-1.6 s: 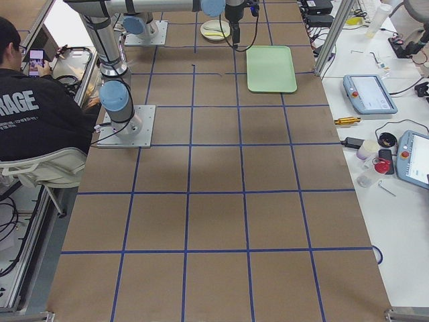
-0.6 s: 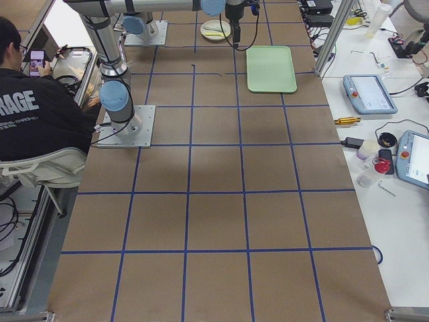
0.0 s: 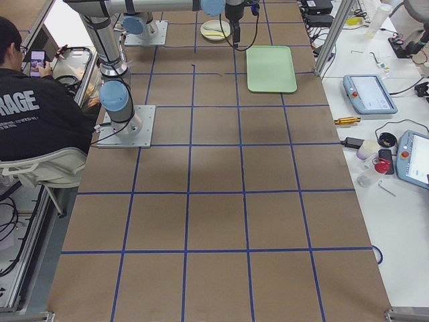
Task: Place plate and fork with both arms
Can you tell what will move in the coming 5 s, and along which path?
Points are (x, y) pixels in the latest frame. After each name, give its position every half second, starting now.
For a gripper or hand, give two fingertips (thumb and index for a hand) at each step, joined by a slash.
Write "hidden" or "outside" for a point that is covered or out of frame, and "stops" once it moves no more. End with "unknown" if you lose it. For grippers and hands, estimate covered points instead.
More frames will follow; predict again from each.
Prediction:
cream round plate: (215, 30) (215, 30) (215, 30) (215, 30) (215, 30) (215, 30) (215, 30) (222, 27) (239, 31) (253, 45) (267, 59)
yellow plastic fork: (215, 33) (215, 33) (215, 33) (215, 33) (215, 33) (215, 33) (215, 33) (222, 31) (238, 35) (253, 49) (267, 64)
pale green spoon: (214, 29) (214, 29) (214, 29) (214, 29) (214, 29) (214, 29) (214, 29) (221, 27) (237, 30) (251, 44) (265, 58)
robot's left gripper: outside/(230, 0) outside/(230, 1) outside/(230, 1) outside/(230, 1) (222, 0)/(221, 7) (217, 14)/(216, 20) (214, 22)/(214, 24) (221, 20)/(221, 20) (242, 23)/(242, 23) (264, 41)/(264, 41) (268, 52)/(268, 52)

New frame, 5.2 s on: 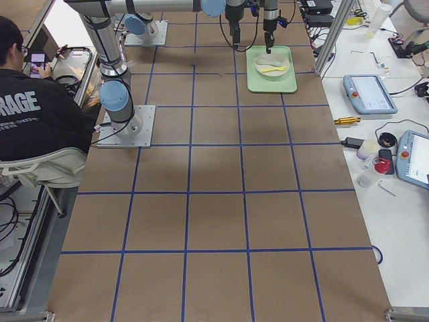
robot's left gripper: (268, 52)/(269, 52) (261, 33)/(264, 39) (238, 7)/(241, 15) outside/(226, 4) stops
robot's right gripper: (233, 36)/(235, 48) (233, 36)/(236, 48) (233, 36)/(236, 48) (234, 36)/(236, 48) (255, 43)/(257, 55) (270, 57)/(270, 68) (270, 63)/(272, 72) (268, 67)/(270, 74) (267, 67)/(269, 73) (267, 69)/(268, 73) (269, 66)/(270, 68)

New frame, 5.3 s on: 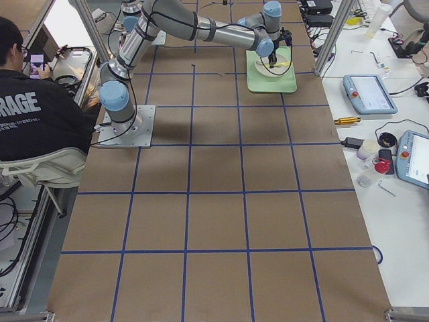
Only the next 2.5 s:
yellow plastic fork: (276, 65) (274, 74) (272, 83) stops
smartphone with lit screen: (37, 67) (32, 64) (28, 61) (26, 60) (31, 62) (40, 65)
human hand: (38, 68)/(47, 64) (35, 66)/(43, 61) (31, 64)/(38, 58) (30, 64)/(37, 57) (34, 66)/(42, 59) (42, 69)/(51, 64)
robot's right gripper: (271, 66)/(272, 68) (267, 79)/(267, 81) (265, 78)/(267, 85) (259, 57)/(261, 69) (238, 37)/(239, 50) (230, 36)/(231, 49)

